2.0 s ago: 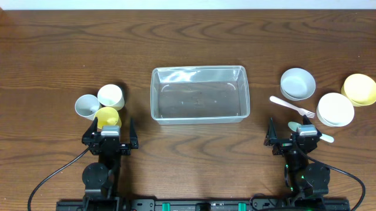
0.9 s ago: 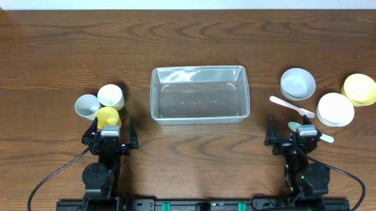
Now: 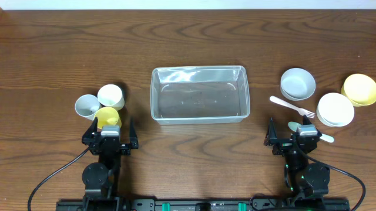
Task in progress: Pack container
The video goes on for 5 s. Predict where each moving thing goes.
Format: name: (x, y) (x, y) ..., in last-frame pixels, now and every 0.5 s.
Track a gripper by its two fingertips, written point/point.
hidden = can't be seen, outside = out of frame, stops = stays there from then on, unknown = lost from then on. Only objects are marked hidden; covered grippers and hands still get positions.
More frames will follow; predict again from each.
yellow cup: (108, 118) (108, 118) (108, 118) (108, 119) (108, 119) (109, 121) (114, 120) (130, 95) (156, 88) (165, 85) (165, 85)
robot's left gripper: (98, 119)/(130, 120) (98, 120)/(130, 120) (86, 115)/(121, 112) (95, 110)/(128, 107) (107, 118)/(134, 117) (119, 123)/(129, 123) (123, 125)/(124, 125) (147, 83)/(148, 84) (177, 88)/(177, 88) (171, 88)/(176, 91) (156, 71)/(178, 80)
robot's right gripper: (270, 119)/(303, 116) (269, 119)/(299, 119) (272, 110)/(303, 112) (263, 107)/(293, 109) (259, 113)/(288, 115) stops

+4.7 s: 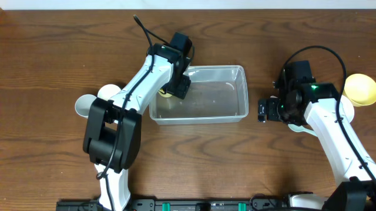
white cup: (111, 97) (111, 97) (111, 98) (119, 99) (136, 100) (154, 101) (164, 102) stops
robot's left gripper: (164, 86)/(181, 94) (123, 61)/(151, 66) (107, 91)/(132, 90) (124, 103)/(128, 103) (126, 93)/(127, 93) (170, 93)/(171, 93) (174, 108)/(175, 108) (166, 110)/(177, 114) (90, 70)/(120, 70) (84, 103)/(106, 97) (105, 115)/(109, 113)

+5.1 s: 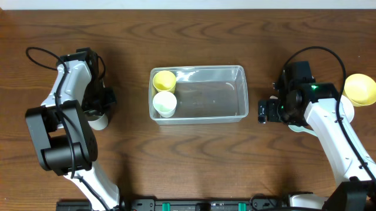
grey cup: (95, 117) hidden hidden hidden (186, 81) stops
robot's left gripper: (107, 115)/(107, 114) (124, 78)/(124, 78) (190, 75)/(191, 75) (198, 75)/(198, 76) (194, 86)/(195, 86) (181, 82)/(196, 88) (161, 54)/(186, 64) (82, 66)/(114, 61) (96, 92)/(123, 86) (105, 114)/(130, 108) (105, 114)/(130, 108)
robot's right gripper: (259, 117)/(288, 119) (259, 117)/(288, 119) (259, 116)/(288, 118) (259, 115)/(288, 117) (259, 115)/(288, 117) (259, 115)/(288, 117) (259, 114)/(288, 116) (283, 61)/(315, 63) (276, 76)/(304, 76) (272, 89)/(292, 88) (279, 89)/(284, 89)

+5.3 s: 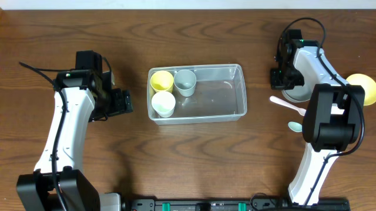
grey bowl: (299, 86) (300, 58) hidden (221, 81) (224, 84) (222, 88) stops
white bowl: (335, 110) (335, 110) (335, 110) (335, 110) (335, 110) (335, 110) (335, 110) (335, 110) (334, 113) (333, 121) (318, 99)
robot's right gripper: (282, 89)/(282, 89) (282, 64)/(282, 64) (211, 70)/(211, 70) (205, 92)/(205, 92) (209, 92)/(216, 89) (212, 88)/(226, 82) (318, 55)/(342, 64) (312, 102)/(332, 114) (314, 107)/(324, 113) (316, 115)/(316, 115) (320, 97)/(320, 97)

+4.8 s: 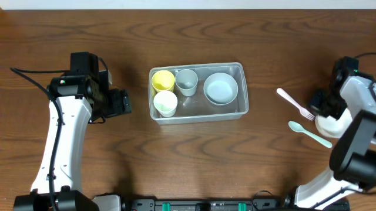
white bowl: (334, 121) (287, 56) (227, 69) (222, 87) stops
yellow bowl: hidden (359, 90) (359, 90) (359, 90) (359, 90) (359, 90) (357, 92) (355, 96) (337, 81) (274, 35) (230, 66)
robot's right gripper: (317, 114)/(317, 114) (272, 65)/(272, 65) (213, 84)/(213, 84) (204, 90)/(218, 80) (251, 64)/(275, 62) (340, 68)/(360, 80) (334, 80)/(352, 91) (337, 89)/(340, 91) (331, 79)/(331, 79) (251, 41)/(251, 41) (213, 73)/(213, 73)

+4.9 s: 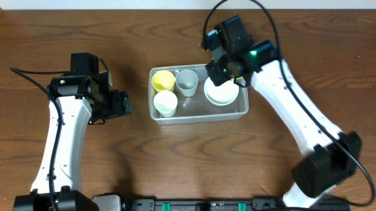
yellow bowl: (230, 64) (227, 74) (223, 84) (222, 87) stops
robot's right gripper: (214, 69)/(214, 69) (205, 82)/(214, 77) (206, 82)/(220, 75) (302, 57)/(328, 64) (300, 110)/(331, 124) (288, 98)/(316, 107) (296, 89)/(324, 85) (289, 104)/(314, 98) (285, 107)/(308, 102) (287, 108)/(307, 104) (292, 107)/(302, 105)

